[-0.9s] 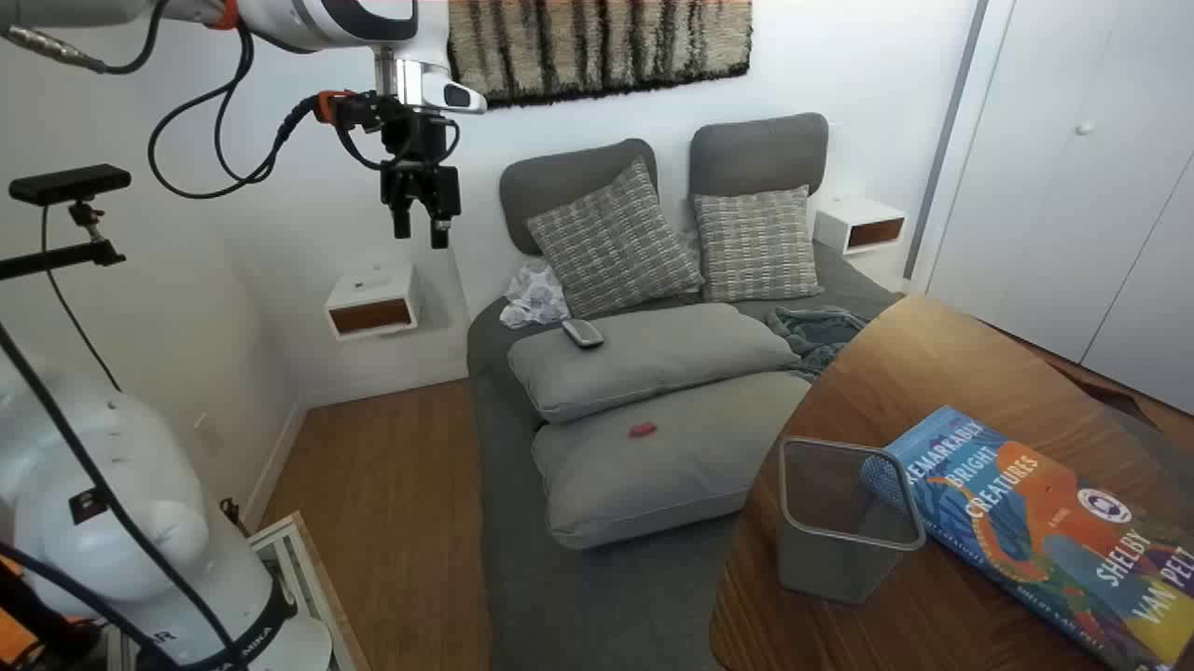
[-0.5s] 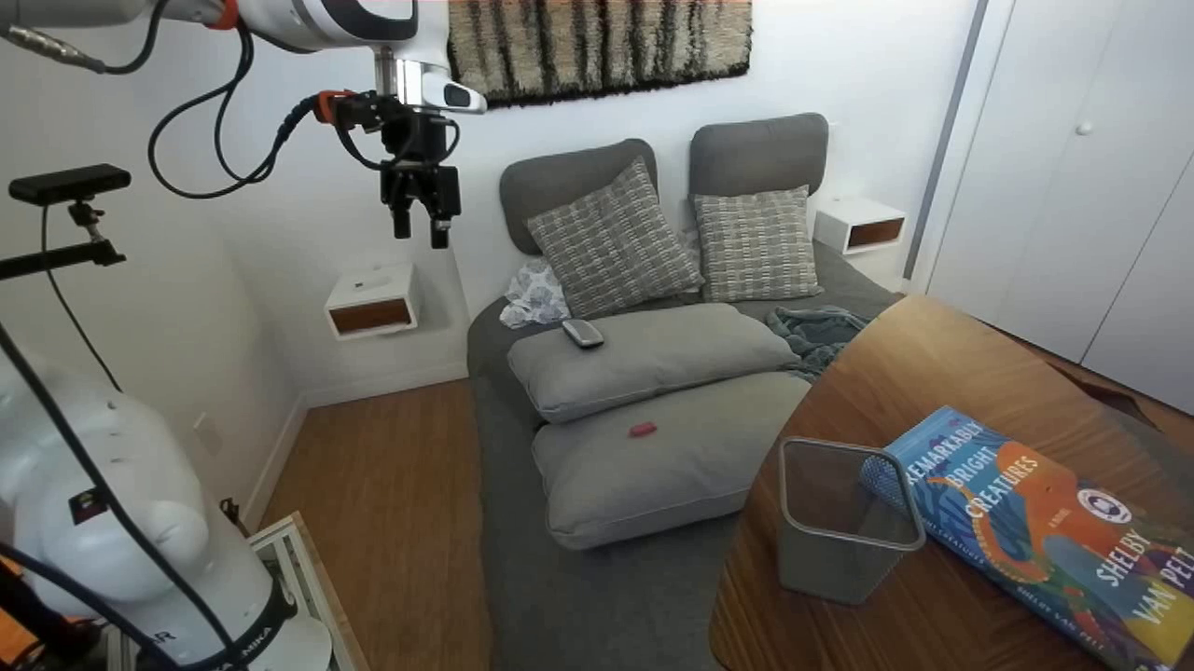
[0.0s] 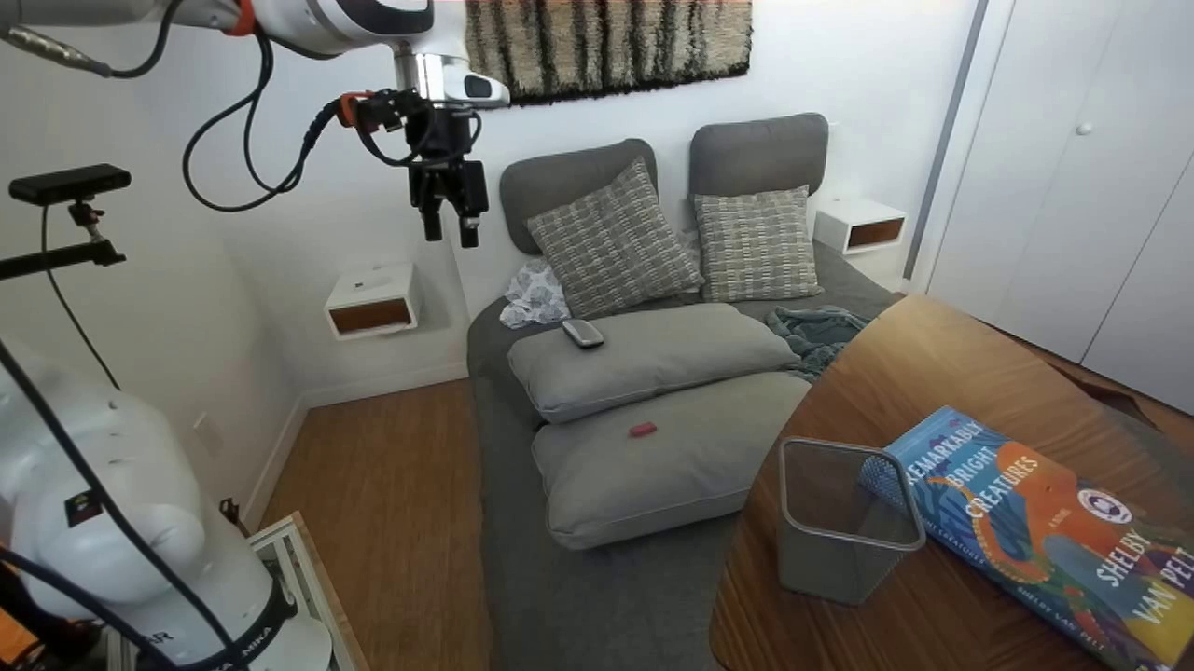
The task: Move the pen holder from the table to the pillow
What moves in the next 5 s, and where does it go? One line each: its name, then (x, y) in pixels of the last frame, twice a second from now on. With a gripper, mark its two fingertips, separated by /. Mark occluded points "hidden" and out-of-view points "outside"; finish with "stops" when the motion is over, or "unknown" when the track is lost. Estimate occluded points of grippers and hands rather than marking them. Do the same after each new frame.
gripper: (471, 247)/(439, 241) (527, 247)/(481, 237) (550, 249)/(486, 220) (589, 243)/(522, 221) (760, 287)/(672, 277) (859, 415)/(753, 391) (839, 487)/(741, 453) (837, 475)/(731, 454) (814, 490)/(712, 479) (808, 486)/(754, 480) (784, 481)/(776, 480)

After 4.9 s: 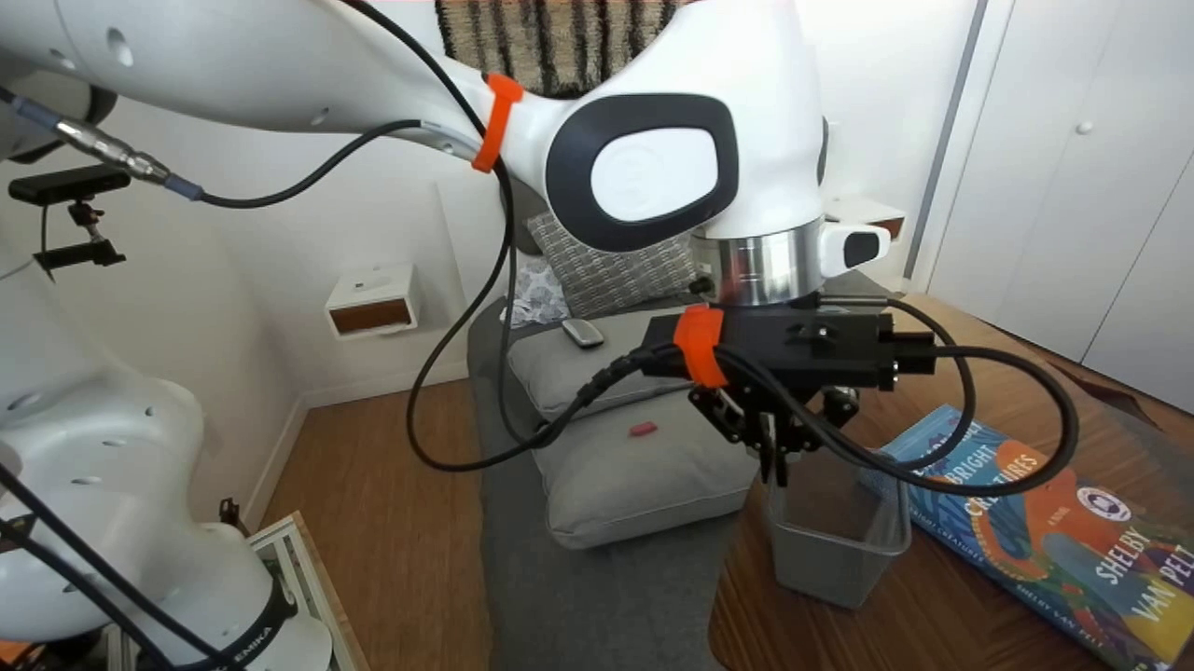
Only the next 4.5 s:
gray mesh pen holder: (838, 524) (836, 442) (711, 287) (705, 289) (698, 291) (696, 313) (694, 336) (690, 356) (678, 367) (666, 377)
gripper: (784, 484)/(773, 482) (786, 413)/(779, 413) (669, 274)/(663, 276) (666, 276)/(661, 278) (664, 280)/(660, 282) (678, 294)/(675, 296) (664, 335)/(662, 336) (672, 347)/(669, 348) (651, 362)/(648, 363) (649, 371)/(641, 374)

